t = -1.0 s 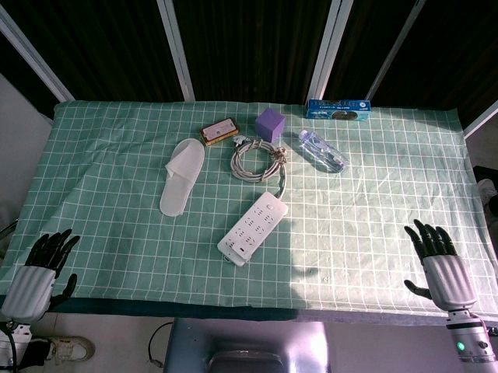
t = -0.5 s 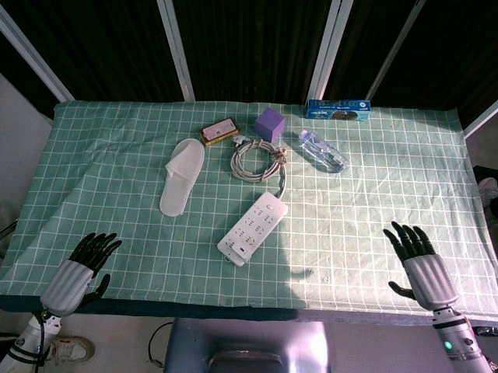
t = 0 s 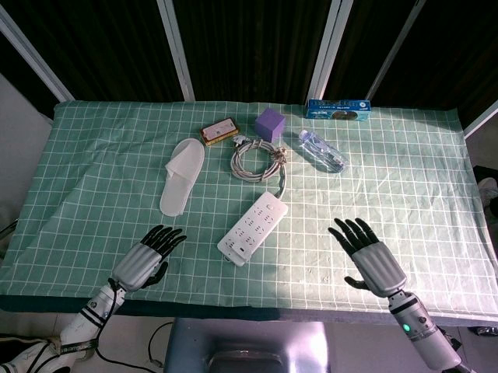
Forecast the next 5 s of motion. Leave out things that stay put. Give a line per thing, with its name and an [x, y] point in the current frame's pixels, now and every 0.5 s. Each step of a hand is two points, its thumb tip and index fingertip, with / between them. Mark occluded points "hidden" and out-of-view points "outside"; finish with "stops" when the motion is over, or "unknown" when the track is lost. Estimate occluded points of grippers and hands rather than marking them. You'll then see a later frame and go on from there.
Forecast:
left robot hand: [167, 263]/[186, 237] [191, 264]/[212, 242] [202, 268]/[223, 246] [211, 267]/[232, 246] [214, 267]/[232, 248] stops
right robot hand: [345, 277]/[328, 228] [331, 276]/[311, 227] [333, 277]/[313, 228] [337, 277]/[317, 228] [336, 277]/[315, 229] [306, 269]/[279, 228] [273, 265]/[243, 236] [251, 263]/[227, 243] [249, 262]/[227, 245] stops

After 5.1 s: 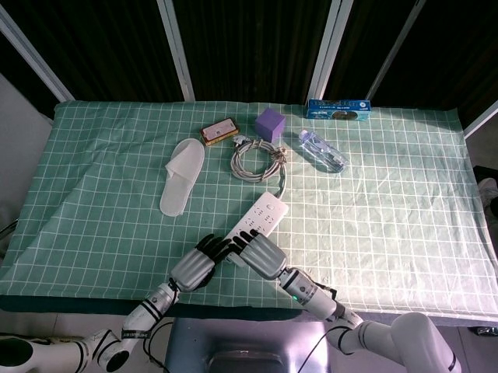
white power strip: [254, 228] [255, 229] [257, 230] [258, 232] [261, 234] [262, 236] stops
white charger plug: [243, 252] [244, 253] [245, 254] [247, 257] [247, 260] [249, 261] [258, 256] [268, 253] hidden hidden [326, 255]
left robot hand: [215, 268]/[232, 249] [216, 269]/[234, 249] [217, 270]/[235, 251] [219, 273]/[237, 253] [220, 275]/[238, 256] [221, 278]/[240, 258] [223, 279]/[243, 260] [216, 272]/[238, 253] [205, 265]/[226, 243] [176, 263]/[195, 237] [119, 265]/[132, 232]
right robot hand: [247, 260]/[229, 246] [249, 262]/[231, 246] [251, 263]/[234, 244] [253, 266]/[237, 246] [254, 268]/[237, 247] [255, 270]/[237, 249] [264, 266]/[246, 246] [291, 262]/[274, 242] [333, 260]/[318, 239] [357, 267]/[340, 233] [409, 273]/[409, 218]

